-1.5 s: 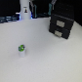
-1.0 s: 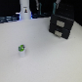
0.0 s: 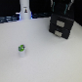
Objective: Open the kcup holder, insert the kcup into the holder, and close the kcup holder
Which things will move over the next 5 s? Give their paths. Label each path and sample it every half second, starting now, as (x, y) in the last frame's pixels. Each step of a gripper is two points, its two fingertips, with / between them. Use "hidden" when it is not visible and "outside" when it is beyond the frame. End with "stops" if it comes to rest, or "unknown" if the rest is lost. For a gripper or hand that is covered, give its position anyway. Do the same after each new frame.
black k-cup holder drawer with silver handle: (61, 22) (61, 22) (61, 22) (61, 22) (61, 22) (61, 23) (61, 23) (61, 25) (60, 27) (60, 29) (60, 30)
robot gripper with teal fingertips: (53, 12)/(65, 14) (55, 16)/(66, 18) (57, 19)/(68, 23) (56, 24)/(66, 27) (56, 24)/(65, 27) (56, 25)/(64, 28) (56, 26)/(64, 29) (54, 30)/(63, 33) (53, 34)/(63, 38) (52, 38)/(62, 42) (51, 38)/(62, 44)

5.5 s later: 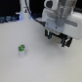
robot gripper with teal fingertips: (49, 39)/(63, 46) (47, 35)/(58, 45) (45, 32)/(54, 45) (42, 32)/(47, 47) (36, 33)/(40, 49) (30, 36)/(32, 51) (24, 39)/(25, 55) (21, 42)/(21, 57) (22, 45)/(22, 59) (22, 46)/(22, 58) (22, 48)/(22, 53)

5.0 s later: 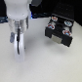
white k-cup with green lid: (22, 51) (27, 42) (31, 34) (37, 25) (46, 17) (53, 14) (58, 14) (60, 15) (59, 19) (59, 21) (61, 20)
robot gripper with teal fingertips: (22, 48)/(22, 53) (26, 38)/(28, 44) (31, 29)/(33, 36) (36, 20)/(39, 27) (44, 11)/(49, 15) (50, 8)/(56, 11) (55, 9)/(61, 11) (57, 11)/(63, 13) (57, 15)/(63, 17) (57, 16)/(63, 18) (58, 15)/(64, 17)

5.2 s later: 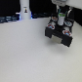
white k-cup with green lid: (61, 19) (62, 20) (60, 23) (60, 26) (60, 26) (60, 26) (60, 26) (60, 26) hidden hidden hidden
robot gripper with teal fingertips: (58, 14)/(65, 17) (59, 15)/(65, 17) (57, 19)/(64, 21) (57, 23)/(63, 25) (57, 22)/(65, 25) (56, 21)/(69, 25) (53, 23)/(67, 26) (49, 28)/(64, 33) (49, 36)/(64, 41) (50, 41)/(64, 44) (52, 42)/(64, 42)

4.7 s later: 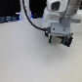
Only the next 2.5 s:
black k-cup holder drawer with silver handle: (59, 30) (60, 29) (61, 26) (61, 23) (61, 22) (61, 22)
robot gripper with teal fingertips: (51, 43)/(63, 44) (53, 41)/(65, 41) (57, 37)/(68, 35) (58, 31)/(67, 29) (58, 27)/(67, 25) (59, 26)/(67, 24)

